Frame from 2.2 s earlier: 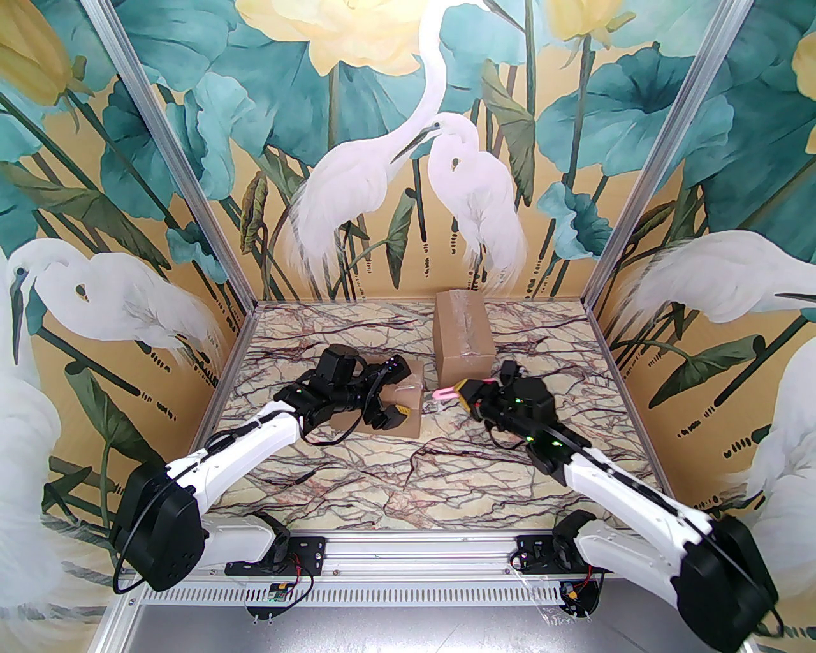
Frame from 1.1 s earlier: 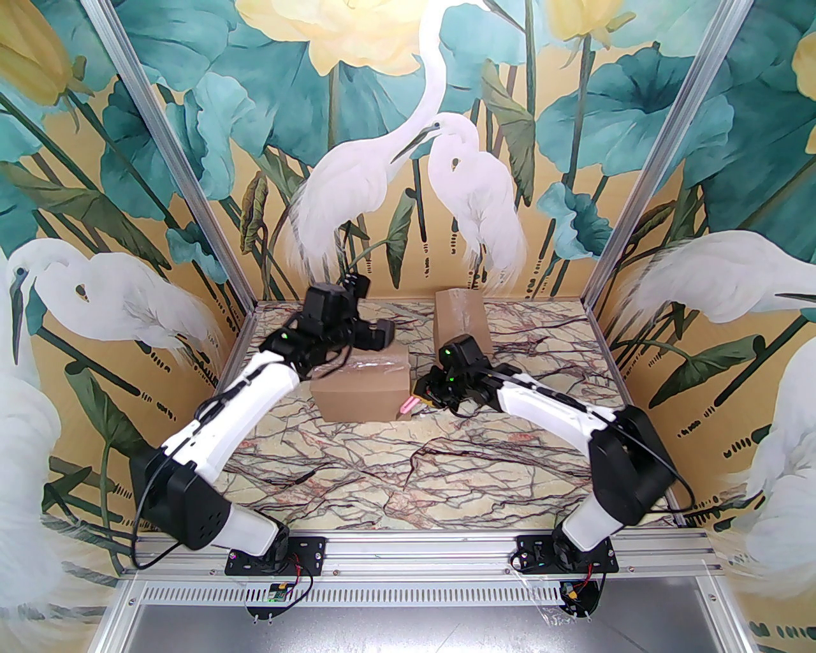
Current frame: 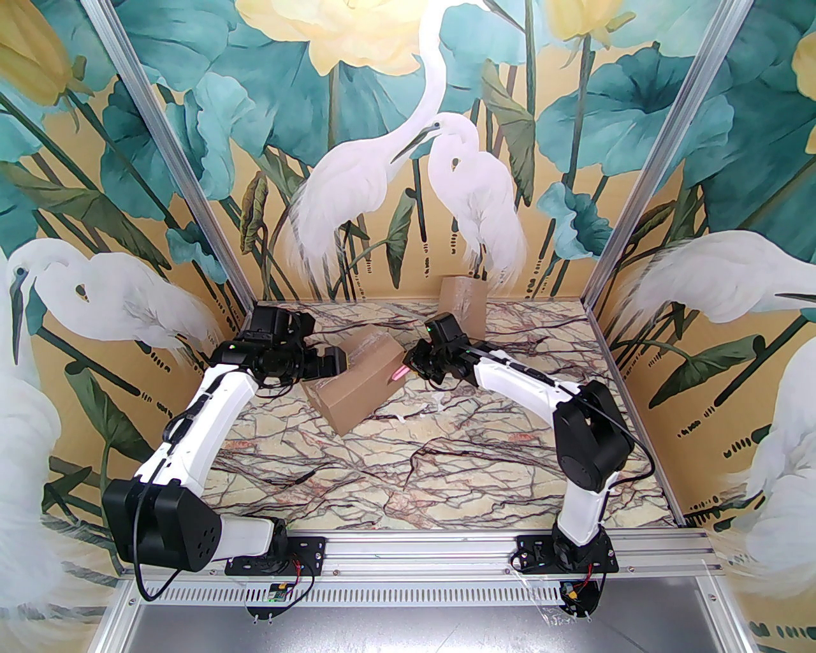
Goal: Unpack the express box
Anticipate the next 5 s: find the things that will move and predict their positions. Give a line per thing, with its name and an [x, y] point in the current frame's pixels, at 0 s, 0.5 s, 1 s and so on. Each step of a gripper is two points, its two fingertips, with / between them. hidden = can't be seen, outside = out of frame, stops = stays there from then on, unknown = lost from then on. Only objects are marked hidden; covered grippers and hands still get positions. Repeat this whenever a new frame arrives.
pink utility knife: [411, 363] [401, 359] [389, 349] [386, 332] [417, 332] [464, 344] [461, 351] [453, 358] stops
left gripper: [321, 377]/[320, 352] [305, 384]/[317, 358] [314, 409]/[322, 378] [337, 424]/[337, 387] [361, 418]/[353, 382] [387, 409]/[368, 375] [389, 402]/[375, 358] [388, 400]/[380, 349] [392, 403]/[386, 352] stops
right gripper: [411, 367]/[405, 361] [402, 363]/[395, 359] [391, 352]/[383, 351] [388, 335]/[380, 334] [414, 337]/[409, 332] [455, 352]/[453, 342] [452, 358]/[452, 349] [444, 363]/[445, 354] stops

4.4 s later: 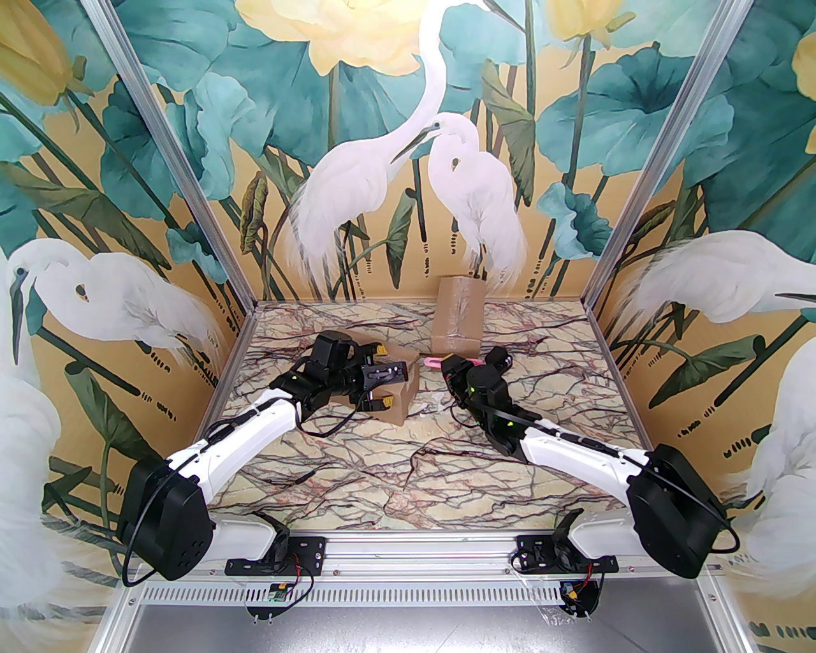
taped cardboard box: [367, 379] [367, 379] [366, 379] [366, 379] [363, 385] [361, 391] [360, 393] [363, 390] [363, 386] stops
pink utility knife: [454, 363] [451, 362] [449, 361] [446, 360] [443, 364] [439, 368] [436, 372] [436, 376] [446, 379] [459, 387] [473, 404]
left gripper: [393, 402]/[386, 351] [394, 401]/[388, 350] [396, 400]/[389, 350] [398, 399]/[390, 349] [394, 406]/[386, 354] [391, 412]/[382, 359] [389, 413]/[381, 361] [391, 410]/[381, 358] [391, 406]/[380, 355] [391, 400]/[376, 352] [384, 386]/[363, 347]
right gripper: [444, 367]/[445, 358] [442, 366]/[443, 357] [439, 365]/[441, 356] [437, 363]/[439, 355] [435, 368]/[436, 359] [432, 372]/[433, 363] [429, 378]/[429, 369] [430, 381]/[430, 372] [441, 385]/[441, 376] [454, 392]/[454, 383] [471, 409]/[470, 400]

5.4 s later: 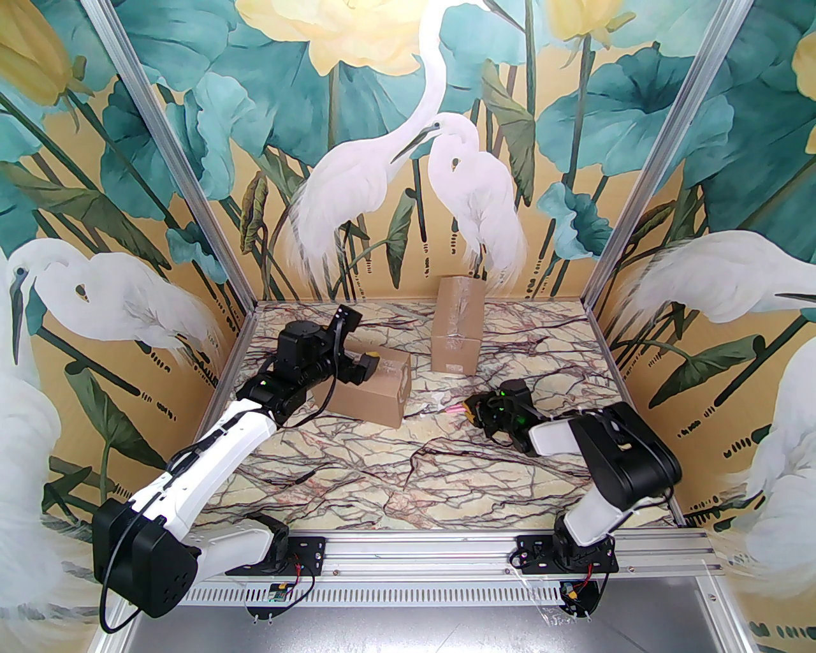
taped cardboard box: [362, 381] [362, 381] [362, 381] [362, 381] [358, 383] [353, 386] [349, 388] [347, 388] [348, 389] [344, 391] [340, 392]
left gripper: [365, 374]/[347, 348] [340, 361]/[326, 340] [304, 381]/[319, 357] [297, 403]/[324, 377] [299, 396]/[329, 374] [296, 386]/[332, 368] [295, 377]/[334, 364] [296, 377]/[334, 364] [297, 370]/[337, 358] [301, 368]/[338, 361] [304, 367]/[338, 363]
right gripper: [468, 412]/[467, 403] [480, 424]/[473, 392] [484, 386]/[466, 364] [424, 346]/[400, 338] [404, 356]/[383, 348] [396, 370]/[377, 360] [388, 380]/[371, 368] [385, 375]/[367, 364] [389, 381]/[371, 369] [377, 392]/[358, 379] [368, 399]/[349, 385]

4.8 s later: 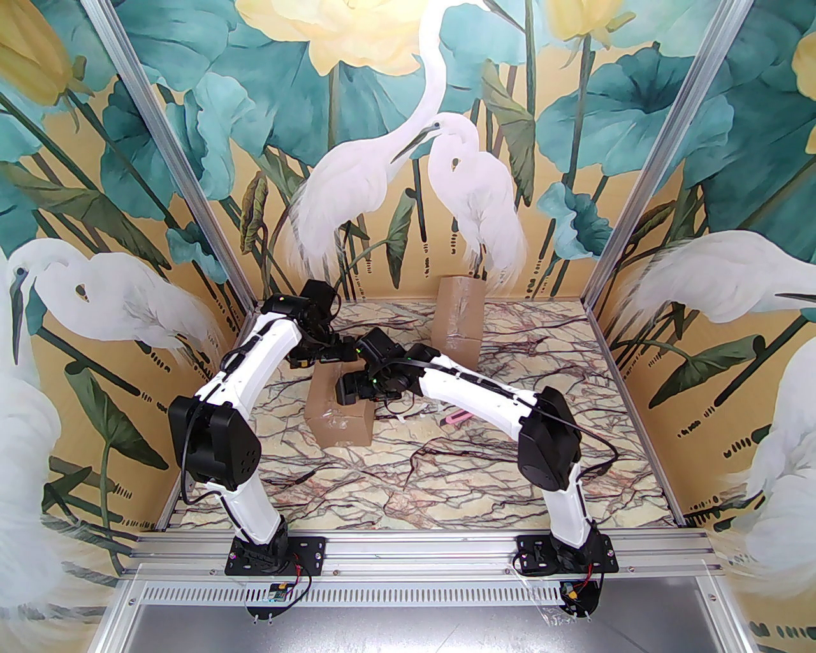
taped cardboard box: [340, 392] [339, 392] [338, 393] [339, 393] [338, 393] [338, 391] [337, 389] [337, 388] [340, 384] [352, 380] [358, 387]
left gripper: [303, 367]/[339, 362] [305, 366]/[337, 363] [304, 364]/[334, 361] [298, 371]/[331, 366] [297, 376]/[331, 370] [298, 373]/[331, 367] [299, 370]/[331, 365] [299, 367]/[330, 362] [298, 368]/[334, 361] [308, 367]/[346, 357] [319, 374]/[354, 358]
right gripper: [369, 399]/[349, 385] [367, 399]/[347, 385] [370, 399]/[349, 385] [372, 399]/[350, 385] [372, 399]/[351, 385] [374, 398]/[352, 384] [377, 397]/[354, 382] [379, 395]/[356, 380] [382, 393]/[359, 378] [393, 381]/[370, 368] [398, 372]/[374, 358]

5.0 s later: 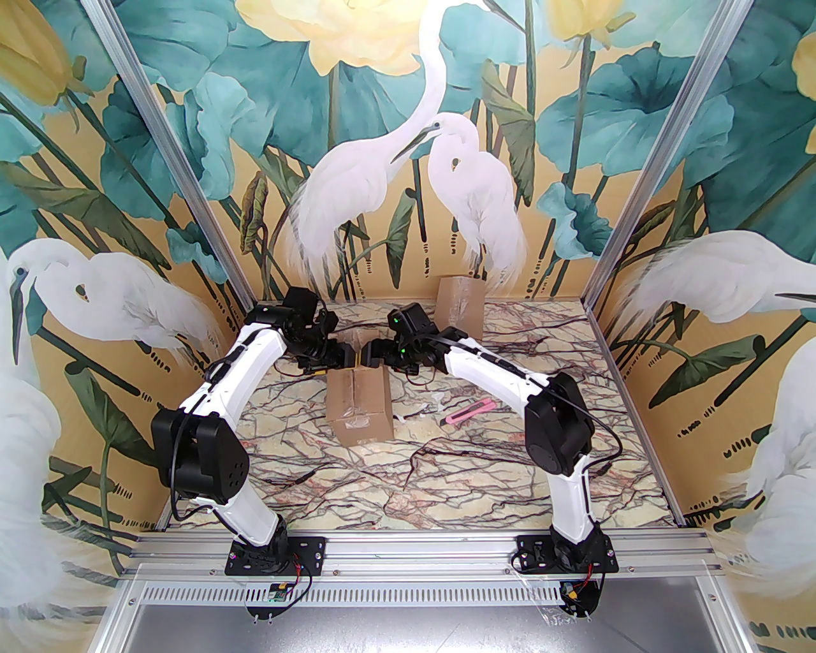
brown bread loaf: hidden hidden hidden [354, 377] [361, 372] stops
left gripper: [319, 374]/[354, 358] [320, 375]/[354, 358] [320, 374]/[351, 356] [322, 372]/[349, 353] [325, 366]/[351, 347] [328, 357]/[354, 344] [329, 358]/[360, 355] [321, 358]/[349, 354] [309, 361]/[337, 353] stops
right gripper: [398, 372]/[374, 358] [399, 372]/[375, 358] [396, 370]/[372, 356] [399, 373]/[375, 359] [403, 368]/[381, 355] [405, 364]/[385, 352] [405, 363]/[386, 352] [406, 361]/[387, 350] [404, 351]/[385, 342] [379, 356]/[362, 349] [396, 358]/[381, 350]

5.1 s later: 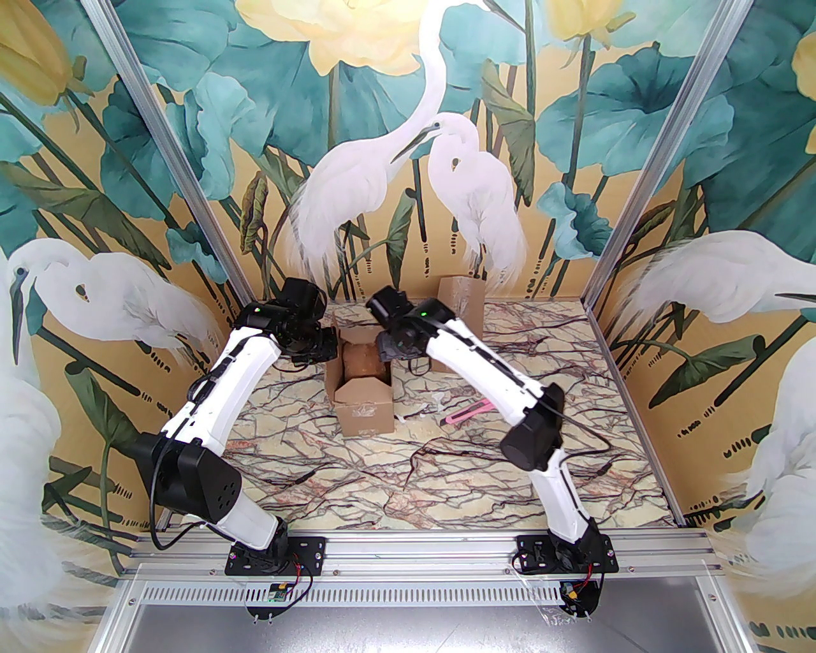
taped cardboard box: [361, 381] [370, 383] [370, 383] [371, 383] [366, 369] [369, 358] [370, 353] [369, 351] [371, 349] [364, 341] [364, 332]
brown bread loaf: [363, 367] [370, 365] [370, 364] [370, 364] [366, 353] [366, 344] [367, 339] [366, 337] [367, 334] [362, 328] [359, 321]
left gripper: [306, 365]/[333, 353] [311, 365]/[335, 353] [311, 367]/[334, 354] [311, 369]/[333, 354] [312, 361]/[335, 346] [317, 356]/[337, 342] [320, 354]/[339, 340] [323, 352]/[340, 339] [326, 349]/[343, 337] [320, 344]/[338, 330] [316, 340]/[334, 326]
right gripper: [399, 358]/[385, 351] [425, 365]/[408, 356] [427, 368]/[410, 357] [429, 372]/[411, 358] [419, 334]/[402, 325] [401, 343]/[385, 334] [391, 350]/[376, 341] [389, 347]/[374, 338] [389, 351]/[374, 343] [388, 367]/[370, 358] [387, 372]/[368, 363]

